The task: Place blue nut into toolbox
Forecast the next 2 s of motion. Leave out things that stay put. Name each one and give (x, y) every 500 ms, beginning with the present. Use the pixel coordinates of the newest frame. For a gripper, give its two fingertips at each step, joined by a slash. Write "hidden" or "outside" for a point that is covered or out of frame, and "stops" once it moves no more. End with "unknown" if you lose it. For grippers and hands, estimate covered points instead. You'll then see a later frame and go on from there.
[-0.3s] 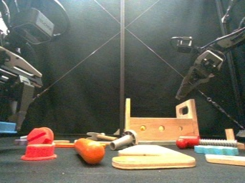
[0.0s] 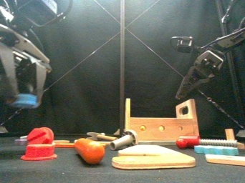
blue nut: (24, 101) (83, 89) (132, 84) (142, 99) hidden
left gripper: (9, 104)/(39, 105) (75, 91)/(91, 89) (129, 85)/(135, 81) (138, 101)/(145, 97) (137, 102)/(146, 98)
right gripper: (179, 99)/(176, 98) (178, 96)/(175, 94) stops

